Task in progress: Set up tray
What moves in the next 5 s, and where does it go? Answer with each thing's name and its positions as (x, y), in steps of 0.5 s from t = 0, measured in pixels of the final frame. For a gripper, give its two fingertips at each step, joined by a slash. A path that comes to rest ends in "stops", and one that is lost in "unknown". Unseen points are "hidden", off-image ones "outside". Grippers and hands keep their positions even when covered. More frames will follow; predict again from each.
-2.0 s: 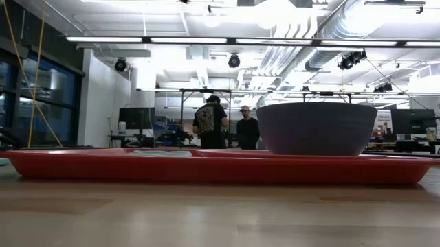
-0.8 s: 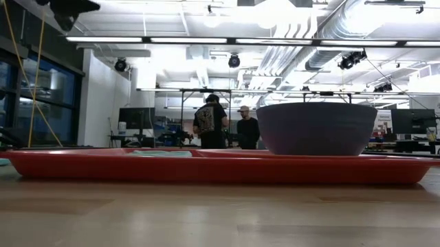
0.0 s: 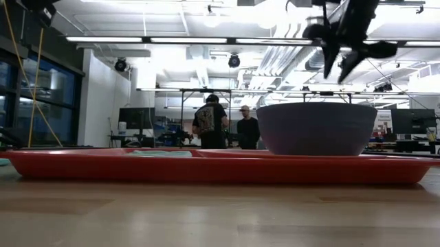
robot's right gripper: (323, 78)/(334, 81) (330, 109)/(347, 113) (327, 127)/(343, 133) (328, 143)/(347, 148) (329, 153)/(348, 157) (329, 158)/(345, 161) (333, 159)/(341, 161) (336, 159)/(337, 160) (338, 160)/(339, 160) (341, 152)/(341, 152) (334, 128)/(335, 128)

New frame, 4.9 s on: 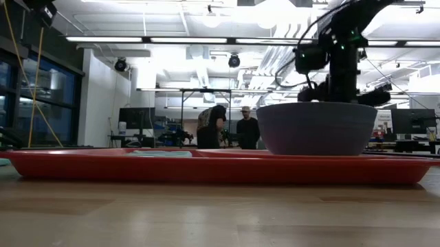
spoon with pale handle: hidden (285, 69) (232, 10) hidden hidden hidden hidden hidden (126, 60) (125, 71) (124, 81)
robot's right gripper: (337, 137)/(338, 137) (288, 72)/(289, 72) (229, 9)/(229, 9) outside outside outside (114, 44)/(114, 45) (140, 55)/(141, 55) (124, 57)/(125, 58) (113, 70)/(114, 72) (119, 78)/(120, 79)

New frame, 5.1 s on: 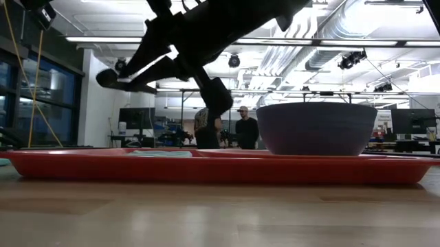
spoon with pale handle: (124, 83) (141, 111) (154, 128) (158, 133) (161, 135) (167, 143) (175, 154) stops
robot's left gripper: outside outside outside outside outside outside outside outside outside (74, 1)/outside (75, 3)/outside
robot's right gripper: (120, 80)/(120, 81) (139, 111)/(140, 112) (152, 125)/(154, 127) (152, 126)/(155, 129) (159, 134)/(162, 137) (151, 125)/(161, 136) (123, 77)/(131, 92) (117, 8)/(121, 23) (169, 7)/(174, 13) (245, 47)/(249, 49) (255, 84)/(258, 86)

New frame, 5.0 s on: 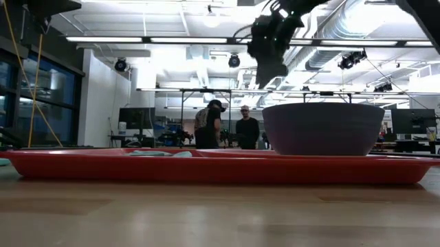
robot's left gripper: (75, 3)/outside (75, 4)/outside (75, 4)/outside (75, 7)/outside (74, 11)/outside stops
robot's right gripper: (255, 84)/(258, 86) (254, 106)/(254, 107) (240, 128)/(240, 130) (244, 133)/(245, 136) (249, 136)/(251, 139) (255, 145)/(254, 147) (257, 154)/(256, 155) (255, 155)/(255, 155) (254, 161)/(255, 161) stops

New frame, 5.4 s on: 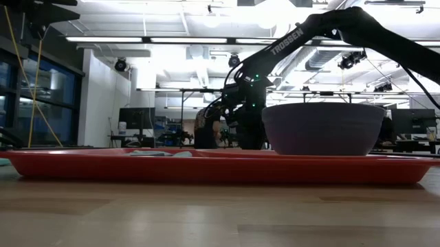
fork with pale handle: hidden hidden hidden (234, 132) (212, 105) (175, 58) (151, 52) (137, 82) (128, 105) (124, 117) (121, 128)
robot's right gripper: (252, 162)/(252, 162) (252, 162)/(252, 162) (254, 160)/(254, 160) (253, 147)/(253, 147) (234, 110)/(234, 110) (187, 45)/(187, 45) (158, 50)/(158, 50) (127, 91)/(127, 91) (133, 113)/(133, 113) (122, 132)/(122, 132) (119, 130)/(119, 130)

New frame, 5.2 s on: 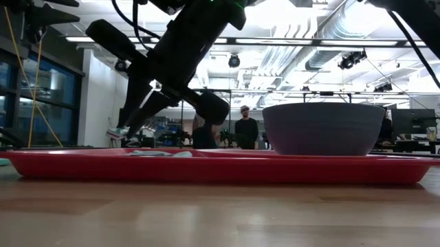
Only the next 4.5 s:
fork with pale handle: (119, 133) (122, 137) (131, 142) (141, 149) (148, 152) stops
robot's left gripper: (74, 18)/(72, 2) (74, 19)/(72, 4) (74, 21)/(73, 6) (74, 21)/(73, 6) (74, 20)/(73, 5) (74, 20)/(73, 4) (74, 18)/(72, 2) (73, 24)/(72, 9) (73, 28)/(74, 15) (53, 62)/(58, 51)
robot's right gripper: (122, 133)/(122, 133) (128, 137)/(128, 137) (120, 146)/(120, 146) (119, 143)/(126, 147) (116, 132)/(127, 140) (96, 62)/(105, 71) (99, 55)/(104, 64) (136, 28)/(137, 31) (158, 71)/(158, 71) (183, 35)/(183, 35)

